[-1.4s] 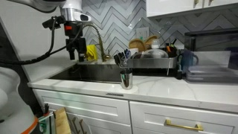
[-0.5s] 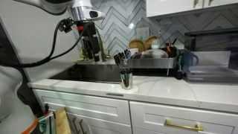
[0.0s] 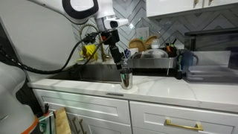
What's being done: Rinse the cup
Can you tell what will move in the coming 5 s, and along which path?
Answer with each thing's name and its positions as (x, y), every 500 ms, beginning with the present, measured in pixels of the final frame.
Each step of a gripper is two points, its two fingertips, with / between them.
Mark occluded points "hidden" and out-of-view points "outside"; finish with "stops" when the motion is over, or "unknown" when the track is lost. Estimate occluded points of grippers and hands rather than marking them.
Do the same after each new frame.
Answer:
stainless steel cup: (126, 79) (126, 79) (126, 79) (126, 79) (126, 79) (127, 78) (127, 77) (117, 72) (106, 68) (98, 65) (93, 64)
gripper: (120, 69)/(116, 63) (122, 69)/(119, 63) (125, 69)/(124, 62) (126, 73)/(127, 65) (127, 73)/(128, 67) (129, 73)/(130, 71) (129, 70)/(129, 70) (110, 63)/(110, 63) (100, 59)/(100, 58) (100, 59)/(100, 59) (93, 61)/(93, 60)

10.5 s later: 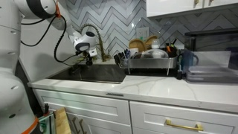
stainless steel cup: (89, 63) (89, 64) (91, 70) (94, 71) (94, 69) (95, 68) (99, 66) (104, 64) (109, 67) (116, 73) (119, 78)
gripper: (91, 62)/(91, 62) (91, 62)/(91, 62) (93, 67)/(93, 67) (95, 67)/(95, 67) (96, 63)/(96, 63) (96, 64)/(96, 64) (101, 62)/(101, 62) (104, 58)/(104, 58) (109, 60)/(109, 60) (116, 66)/(116, 66) (120, 71)/(120, 70)

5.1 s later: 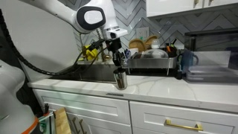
gripper: (121, 71)/(121, 71) (122, 74)/(122, 73) (123, 73)/(123, 72) (124, 72)/(124, 72) (124, 74)/(124, 73) (123, 79)/(124, 73) (124, 75)/(125, 68) (124, 67)/(124, 61) (114, 53)/(111, 50) (111, 40)/(105, 42) (108, 34)/(102, 37)

